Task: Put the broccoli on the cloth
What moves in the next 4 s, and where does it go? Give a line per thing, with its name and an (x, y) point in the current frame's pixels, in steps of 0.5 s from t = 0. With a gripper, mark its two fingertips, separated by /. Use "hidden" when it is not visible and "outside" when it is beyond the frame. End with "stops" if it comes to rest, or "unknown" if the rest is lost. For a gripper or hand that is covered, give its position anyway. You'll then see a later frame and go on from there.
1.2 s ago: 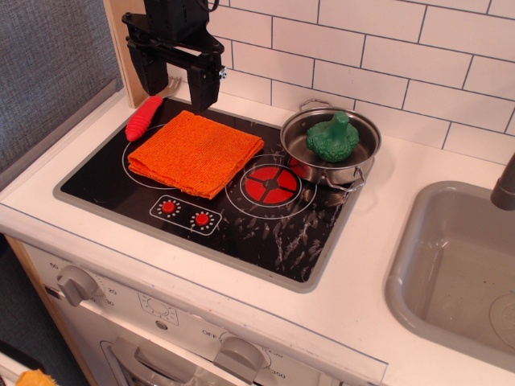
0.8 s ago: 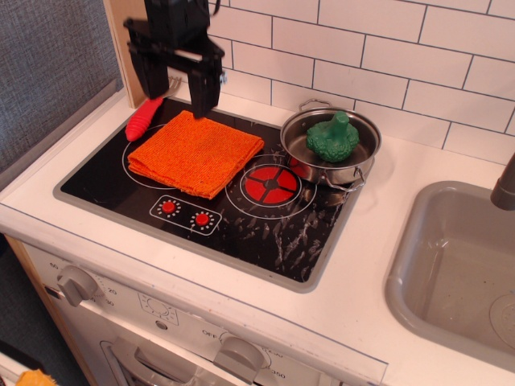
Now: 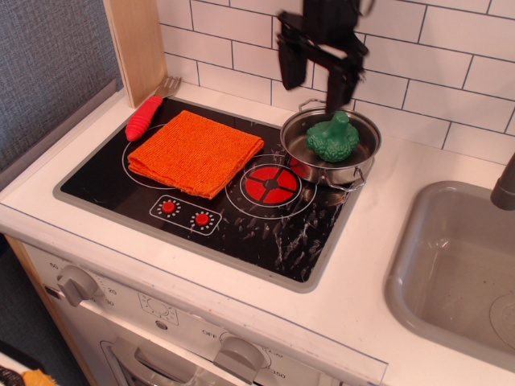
green toy broccoli: (332, 139) (330, 138) (332, 137) (318, 122) (231, 75) (175, 77) (184, 105) (193, 132) (195, 138)
black robot gripper: (292, 87)/(335, 111) (304, 120)/(342, 141) (313, 139)/(349, 159) (301, 123)/(335, 142) (218, 76)/(251, 91) (158, 74)/(196, 89) (156, 84)/(196, 99) (153, 93)/(196, 109) (153, 94)/(196, 110)

